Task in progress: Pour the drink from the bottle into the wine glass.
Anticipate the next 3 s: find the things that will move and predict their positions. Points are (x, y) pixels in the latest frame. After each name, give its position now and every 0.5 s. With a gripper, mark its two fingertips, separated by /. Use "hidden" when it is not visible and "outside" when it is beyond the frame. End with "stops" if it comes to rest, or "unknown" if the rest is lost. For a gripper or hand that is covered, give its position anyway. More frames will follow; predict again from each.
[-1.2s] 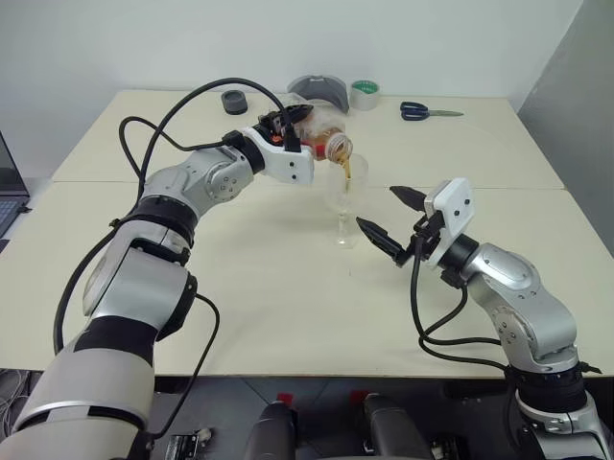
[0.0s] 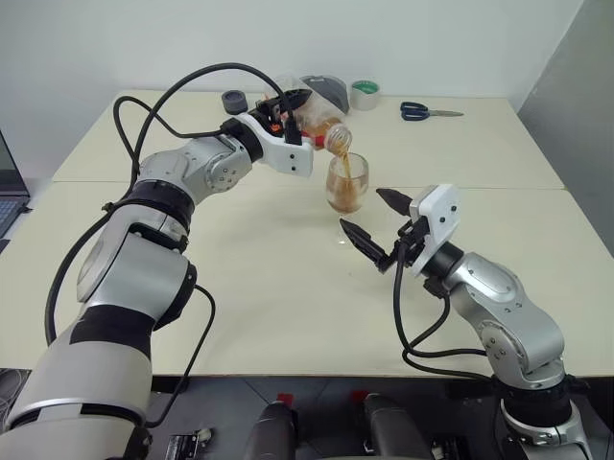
clear plastic drink bottle: (306, 115) (306, 115) (306, 115) (307, 114) (281, 135) (224, 183) (201, 203)
left gripper: (313, 91)/(298, 128) (313, 91)/(299, 129) (314, 92)/(299, 129) (311, 93)/(296, 126) (285, 128)/(262, 141) (241, 188)/(201, 184) (220, 204)/(178, 202)
right gripper: (340, 218)/(376, 190) (340, 221)/(376, 192) (341, 224)/(377, 196) (341, 225)/(376, 197) (337, 238)/(369, 207) (325, 262)/(350, 223) (315, 268)/(337, 225)

